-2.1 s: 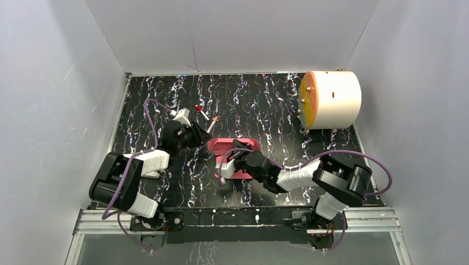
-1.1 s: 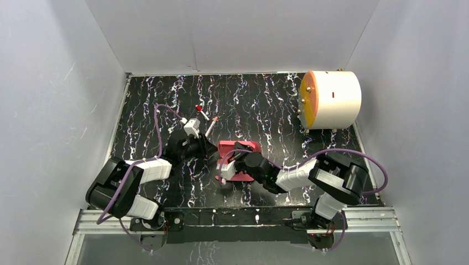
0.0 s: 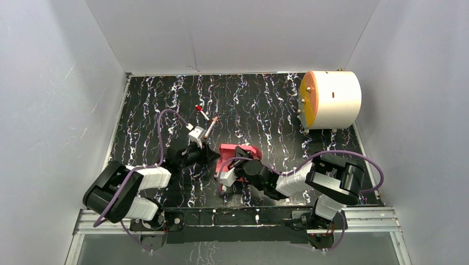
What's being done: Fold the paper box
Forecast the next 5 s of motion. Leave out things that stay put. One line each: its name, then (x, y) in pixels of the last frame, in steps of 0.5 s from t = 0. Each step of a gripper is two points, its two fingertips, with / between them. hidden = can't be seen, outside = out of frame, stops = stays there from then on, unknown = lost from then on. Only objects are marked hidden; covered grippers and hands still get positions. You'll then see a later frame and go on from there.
pink paper box: (237, 163) (236, 162) (234, 162) (232, 162) (230, 161) (230, 160) (229, 157) stops
robot's left gripper: (217, 153)/(220, 155) (220, 152)/(223, 154) (220, 148)/(223, 149) (220, 145)/(222, 146) (218, 143)/(220, 144) (217, 143)/(219, 143) stops
robot's right gripper: (236, 148)/(236, 148) (235, 148)/(235, 148) (235, 148)/(235, 148) (234, 148)/(234, 148) (232, 148)/(232, 148) (231, 148)/(231, 148) (234, 154)/(234, 144) (234, 142)/(245, 134) (235, 144)/(245, 148) (235, 141)/(241, 147) (237, 139)/(239, 142)

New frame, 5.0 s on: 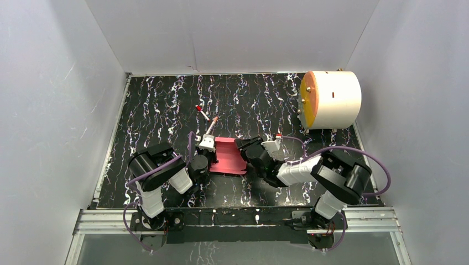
robot's left gripper: (214, 141)/(216, 142) (211, 139)/(213, 139) (208, 140)/(210, 140) (210, 141)/(212, 141) (215, 141)/(217, 142) (217, 142)/(219, 142) (217, 142)/(219, 142) (215, 140)/(217, 141) (216, 139)/(218, 139) (212, 142)/(217, 143) (202, 143)/(215, 144)
robot's right gripper: (237, 139)/(239, 143) (234, 139)/(234, 139) (235, 139)/(237, 142) (240, 139)/(252, 140) (250, 148)/(261, 141) (249, 151)/(257, 144) (246, 152)/(251, 148) (248, 151)/(248, 151) (248, 150)/(248, 150) (244, 150)/(251, 146) (245, 147)/(254, 140)

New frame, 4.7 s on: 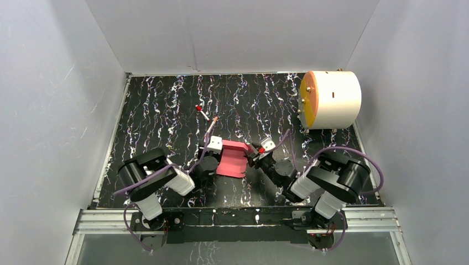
pink paper box: (232, 158) (231, 158) (231, 158) (233, 159) (233, 158) (230, 156) (227, 150) (227, 147) stops
robot's left gripper: (207, 143)/(216, 145) (204, 146)/(218, 147) (222, 154)/(237, 153) (236, 154)/(246, 152) (240, 147)/(246, 147) (242, 145)/(245, 145) (245, 146)/(245, 146) (233, 144)/(241, 145) (224, 139)/(230, 135) (229, 138)/(231, 134) (228, 134)/(230, 129)
robot's right gripper: (243, 148)/(251, 142) (246, 148)/(256, 141) (255, 147)/(263, 142) (256, 150)/(263, 146) (254, 152)/(260, 148) (251, 153)/(257, 149) (246, 152)/(250, 148) stops

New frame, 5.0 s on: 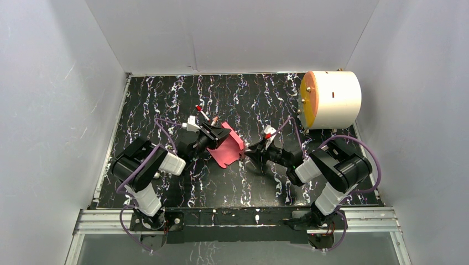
pink paper box: (226, 145) (226, 143) (225, 146) (222, 149) (221, 150) (223, 151) (227, 153) (232, 156) (231, 157) (229, 160) (227, 160)
robot's left gripper: (228, 133)/(230, 129) (230, 128)/(231, 126) (229, 128)/(229, 128) (224, 132)/(224, 131) (221, 134)/(221, 134) (222, 137)/(222, 136) (223, 140)/(223, 138) (220, 143)/(220, 138) (210, 134)/(220, 130) (217, 137)/(228, 134) (222, 143)/(231, 139)
robot's right gripper: (245, 151)/(248, 146) (245, 152)/(249, 147) (244, 151)/(246, 147) (236, 150)/(238, 147) (235, 147)/(238, 144) (236, 144)/(241, 140) (239, 141)/(241, 140) (240, 140)/(241, 139) (236, 141)/(237, 140) (233, 143)/(234, 142) (232, 142)/(232, 141)

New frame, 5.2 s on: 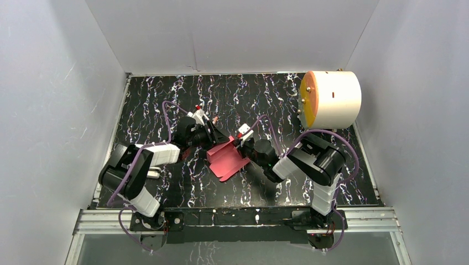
pink paper box: (228, 160) (230, 157) (232, 156) (227, 156) (231, 157) (232, 157) (231, 155) (231, 153) (237, 149) (238, 147) (243, 149)

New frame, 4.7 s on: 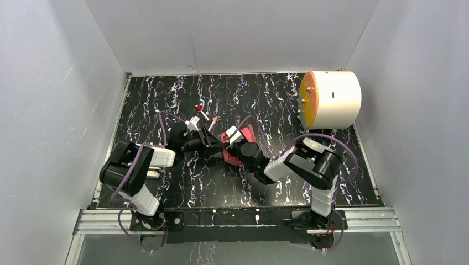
pink paper box: (238, 146) (247, 151) (249, 151) (250, 150) (248, 150) (242, 154) (241, 154) (240, 151) (231, 149) (219, 156) (215, 155)
robot's left gripper: (222, 149)/(226, 144) (211, 144)/(219, 139) (221, 142)/(230, 136) (235, 140)/(247, 136) (231, 145)/(240, 142) (225, 149)/(231, 146) (225, 150)/(230, 147) (219, 153)/(228, 147) (201, 144)/(212, 138) (192, 155)/(204, 148) (188, 158)/(201, 150)
robot's right gripper: (227, 140)/(234, 134) (225, 134)/(236, 126) (247, 137)/(261, 131) (257, 138)/(271, 135) (257, 139)/(269, 136) (249, 139)/(261, 136) (251, 146)/(255, 145) (250, 141)/(250, 141) (241, 134)/(241, 134) (222, 142)/(222, 142) (224, 142)/(225, 136)

